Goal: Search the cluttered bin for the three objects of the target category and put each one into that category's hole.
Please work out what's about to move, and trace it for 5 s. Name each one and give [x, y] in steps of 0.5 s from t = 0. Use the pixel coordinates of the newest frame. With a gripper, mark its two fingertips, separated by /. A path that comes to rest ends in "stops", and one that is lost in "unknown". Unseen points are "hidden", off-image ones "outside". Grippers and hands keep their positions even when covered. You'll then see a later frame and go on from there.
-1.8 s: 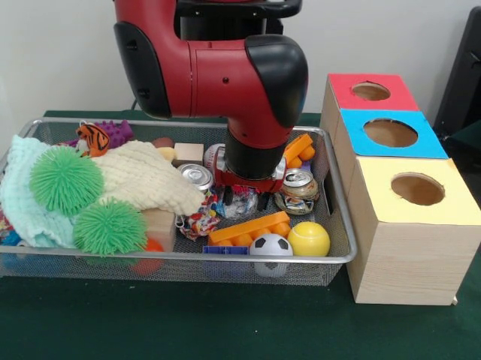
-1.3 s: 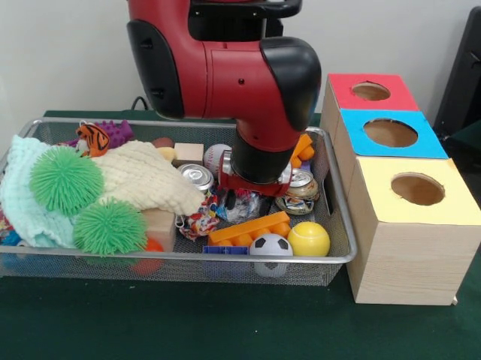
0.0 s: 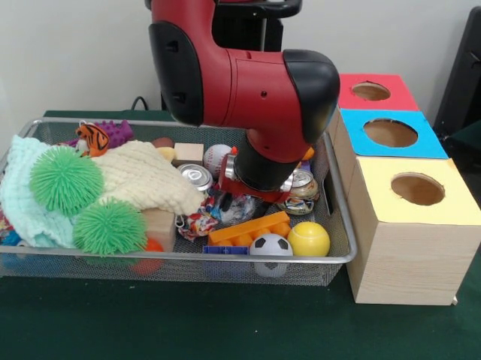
crushed clear plastic bottle with blue label: [234, 205] [232, 206] [232, 207] [232, 203] [233, 184] [237, 160] [251, 148] [292, 153] [354, 89] [411, 6] [410, 19]
red robot gripper with black fingers: [223, 210]/[256, 218] [226, 213]/[249, 220] [227, 214]/[247, 220] [228, 208]/[248, 214] [231, 183]/[248, 188] [232, 147]/[250, 151] [240, 126]/[261, 129] [279, 129]/[304, 131] [345, 64]/[369, 66] [409, 0]/[432, 0] [406, 8]/[429, 9]

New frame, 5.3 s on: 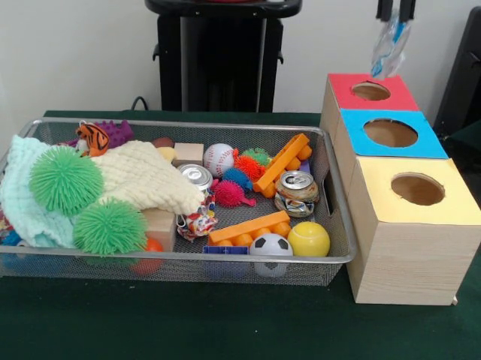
crushed clear plastic bottle with blue label: [391, 47] [379, 89] [390, 115] [418, 111] [402, 119] [385, 118] [384, 113] [384, 114] [384, 117] [391, 122] [397, 128]
red robot gripper with black fingers: [383, 20]/[406, 22] [370, 67]/[392, 70] [382, 94]/[401, 97] [408, 90]/[428, 93] [395, 98]/[413, 101] [377, 99]/[394, 102] [378, 94]/[394, 98] [378, 95]/[393, 100] [379, 98]/[395, 103] [382, 105]/[397, 110] [386, 117]/[403, 123]

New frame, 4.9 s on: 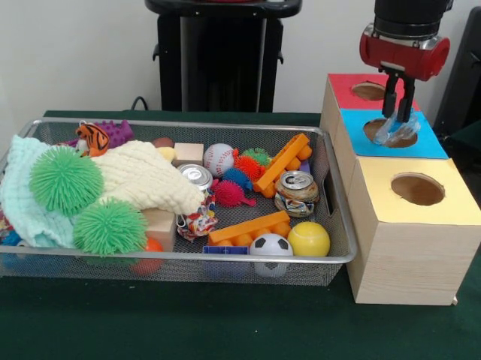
crushed clear plastic bottle with blue label: [397, 128] [394, 125] [393, 124] [392, 123] [391, 122] [377, 109] [373, 98] [372, 111] [372, 126] [380, 132] [400, 124]
red robot gripper with black fingers: [387, 117]/[402, 122] [380, 122]/[409, 132] [376, 124]/[411, 137] [379, 125]/[404, 135] [381, 123]/[395, 132] [366, 109]/[380, 118] [362, 99]/[376, 107] [361, 112]/[374, 122] [362, 125]/[374, 136] [371, 132]/[382, 143] [393, 124]/[403, 135]

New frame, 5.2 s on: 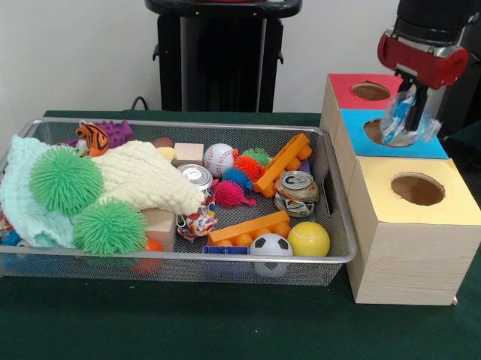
crushed clear plastic bottle with blue label: [407, 119] [419, 65] [403, 64] [391, 104] [396, 124] [410, 124] [409, 124] [404, 125] [399, 127] stops
red robot gripper with black fingers: [401, 121]/[410, 130] [413, 68]/[422, 76] [398, 67]/[406, 75] [386, 106]/[394, 115] [392, 124]/[399, 134] [405, 126]/[412, 136] [405, 125]/[411, 135] [400, 127]/[405, 138] [395, 131]/[399, 142] stops

